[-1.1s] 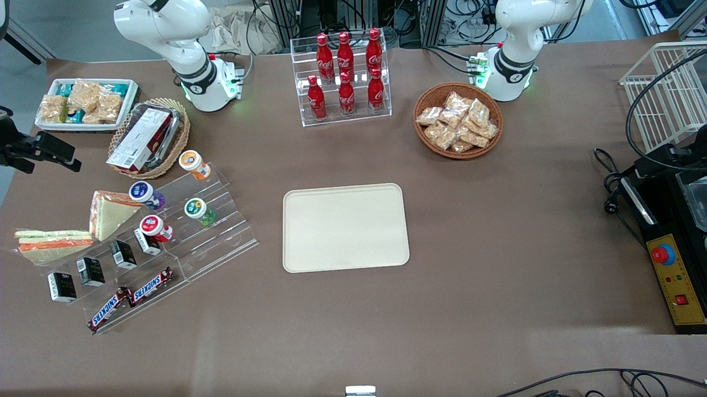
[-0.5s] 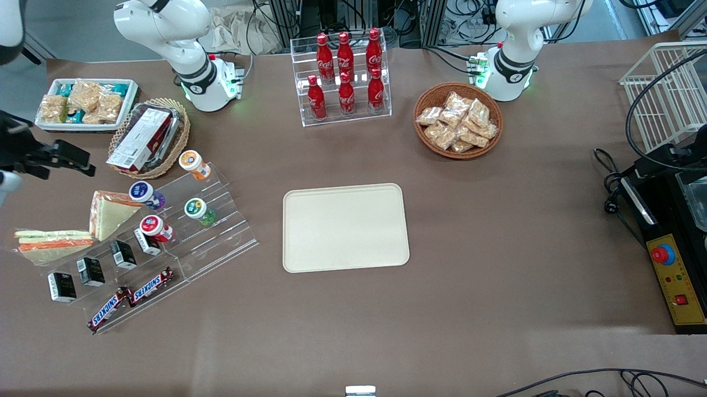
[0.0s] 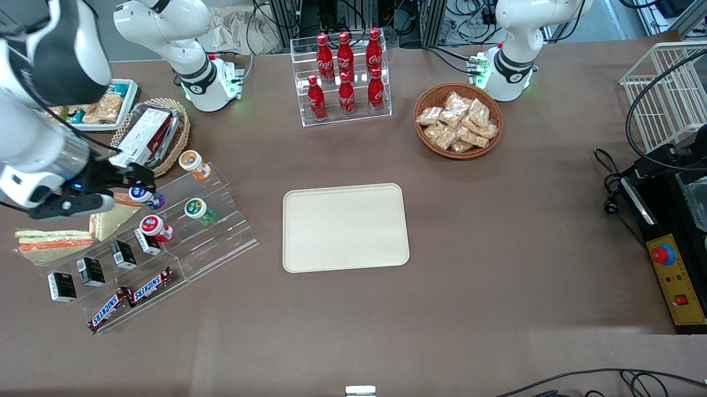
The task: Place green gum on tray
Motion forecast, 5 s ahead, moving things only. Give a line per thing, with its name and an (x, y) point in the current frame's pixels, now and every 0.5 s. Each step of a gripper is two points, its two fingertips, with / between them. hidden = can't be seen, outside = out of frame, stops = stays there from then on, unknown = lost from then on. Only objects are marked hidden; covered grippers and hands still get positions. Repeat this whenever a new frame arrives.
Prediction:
green gum container: (200, 211) (200, 211) (200, 211) (200, 211) (200, 211) (200, 211) (194, 208) (188, 191) (226, 177) (283, 202) (297, 204)
gripper: (114, 196)/(153, 189) (143, 206)/(178, 196) (166, 211)/(197, 201) (176, 213)/(206, 203) (185, 215)/(215, 205) (193, 213)/(211, 207) (184, 211)/(203, 205) (157, 186)/(180, 180) (215, 171)/(239, 170) (272, 199)/(292, 201) (290, 200)/(307, 203)

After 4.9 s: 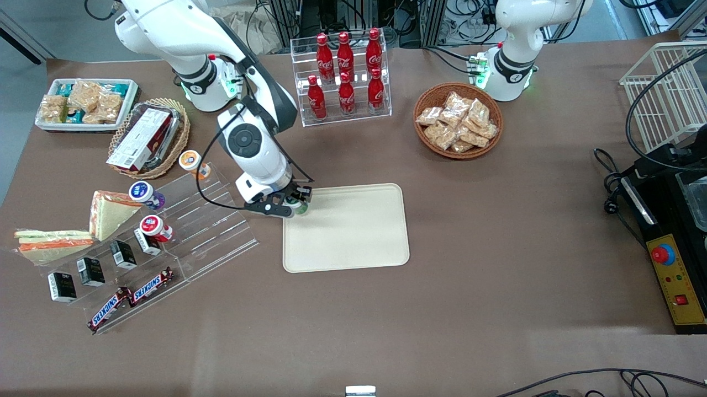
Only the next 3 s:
gripper: (288, 200)/(306, 203) (290, 201)/(309, 204) (286, 200)/(313, 205) (281, 189)/(311, 193) (204, 179)/(244, 179) (75, 191)/(119, 190) unknown

